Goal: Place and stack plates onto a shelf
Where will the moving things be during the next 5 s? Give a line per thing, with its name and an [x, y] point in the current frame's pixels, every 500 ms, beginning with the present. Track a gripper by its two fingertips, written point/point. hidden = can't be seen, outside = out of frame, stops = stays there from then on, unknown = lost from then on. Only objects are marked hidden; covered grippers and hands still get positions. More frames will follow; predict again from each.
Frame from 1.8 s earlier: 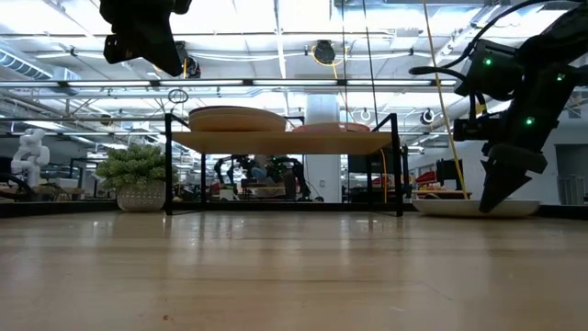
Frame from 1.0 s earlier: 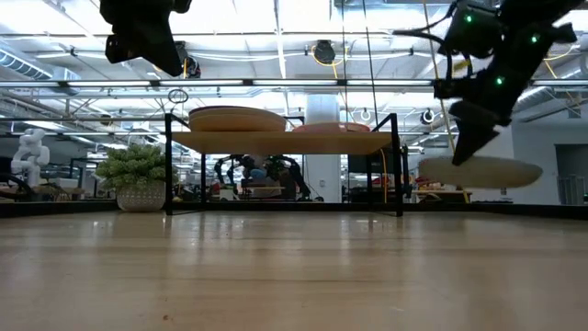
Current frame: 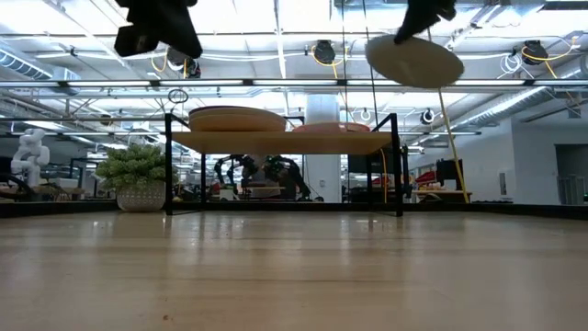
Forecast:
white plate: [414, 62] [360, 39] [315, 19] [315, 17] [320, 20] [320, 19] [322, 14] [320, 3] [317, 2] [313, 0] [297, 5]
robot's left gripper: [198, 58]/[200, 55] outside outside [248, 19]/outside [263, 28]/[273, 14] [265, 40]/[276, 27] [270, 38]/[273, 34] [272, 35]/[275, 32] [280, 25]/[282, 22] [279, 28]/[281, 25] [264, 32]/[265, 30]
robot's right gripper: [397, 44]/[397, 44] [354, 21]/[354, 21] outside outside outside outside [335, 1]/[334, 1] outside outside outside outside

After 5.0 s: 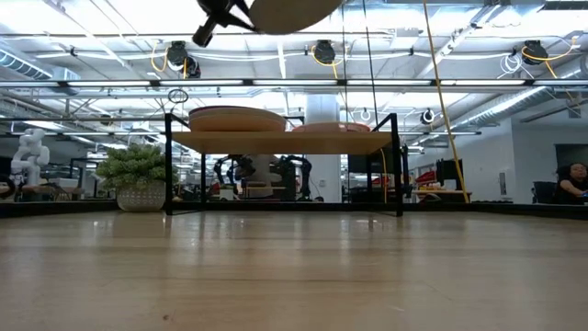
white plate: [297, 5] [259, 32] [234, 71] [233, 82] [232, 94] [231, 106] [234, 110] [235, 111] stops
robot's left gripper: [264, 32]/[265, 30] [224, 51]/[226, 49] [194, 73]/[196, 72] [202, 94]/[204, 93] [204, 116]/[207, 115] [191, 114]/[193, 112] [194, 116]/[197, 115] [191, 118]/[201, 113] [185, 105]/[203, 95] [168, 78]/[186, 65] [128, 52]/[135, 26]

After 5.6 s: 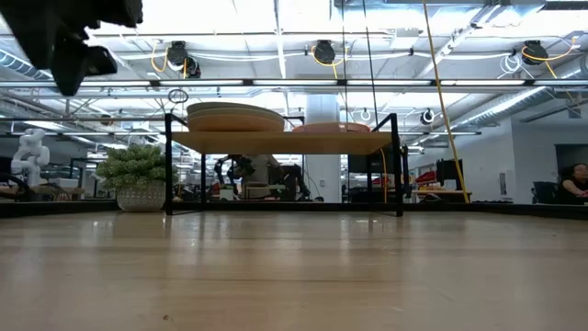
translucent green plate: hidden hidden hidden hidden hidden hidden hidden hidden [6, 149] [159, 72] [245, 34]
robot's left gripper: [71, 93]/[44, 67] [30, 147]/outside [7, 187]/outside outside outside outside outside outside outside [145, 96]/[145, 96] [215, 76]/[215, 76]
robot's right gripper: outside outside outside outside outside outside outside outside outside outside outside/[413, 11]

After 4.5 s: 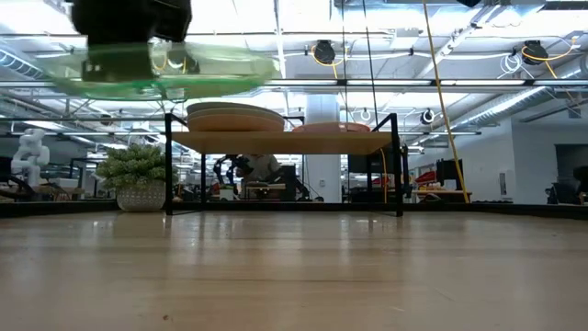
translucent green plate: [159, 72] [245, 34] [300, 12] [306, 16] [308, 38] [326, 49] [330, 53] [331, 55] [334, 46] [337, 36] [344, 32]
robot's left gripper: [145, 96]/[145, 96] [215, 76]/[215, 76] [251, 43]/[251, 43] [252, 46]/[252, 46] [255, 54]/[255, 54] [278, 71]/[278, 71] [275, 73]/[275, 73] [274, 74]/[274, 74] [281, 62]/[282, 61] [284, 56]/[296, 33] [287, 48]/[305, 10]
robot's right gripper: outside outside/[413, 11] [411, 4]/[418, 30] [410, 3]/[419, 30] outside/[406, 1] outside/[386, 28] [369, 27]/[378, 44] [371, 40]/[372, 43] [374, 46]/[374, 46] [373, 43]/[373, 43] [379, 38]/[379, 38]

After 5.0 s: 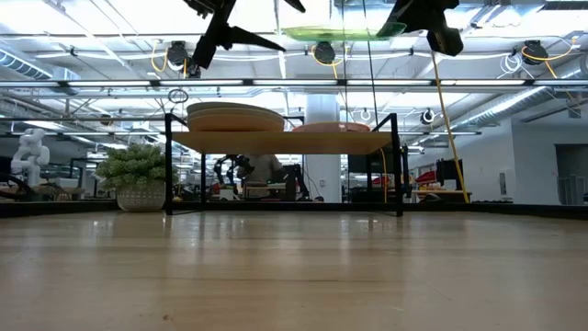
translucent green plate: [344, 32] [347, 33] [331, 29] [329, 51] [327, 73] [326, 94] [325, 111] [325, 118] [327, 122] stops
robot's left gripper: [287, 48]/[305, 10] [268, 14]/outside outside outside outside outside outside outside outside outside outside
robot's right gripper: [379, 38]/[379, 38] [384, 39]/[384, 39] [371, 39]/[371, 39] [367, 55]/[367, 55] [366, 75]/[366, 75] [360, 98]/[360, 98] [359, 111]/[359, 111] [364, 115]/[364, 115] [366, 116]/[368, 118] [365, 110]/[371, 115] [373, 63]/[377, 69]

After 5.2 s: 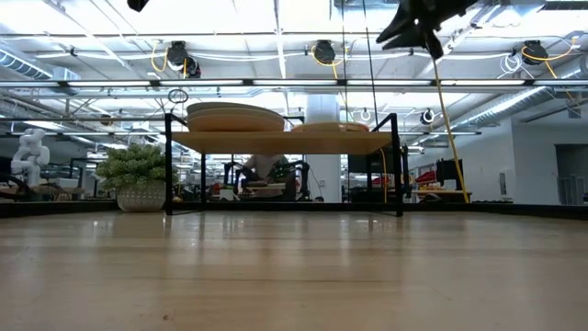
robot's left gripper: outside outside outside outside outside [188, 63]/[187, 63] [177, 92]/[177, 92] [164, 97]/[164, 96] [153, 85]/[152, 85] [145, 47]/[145, 47] [135, 41]/[134, 41]
robot's right gripper: [378, 44]/[381, 50] [384, 9]/[384, 10] outside outside outside [448, 37]/[448, 37] [448, 81]/[448, 81] [450, 91]/[450, 91] stops

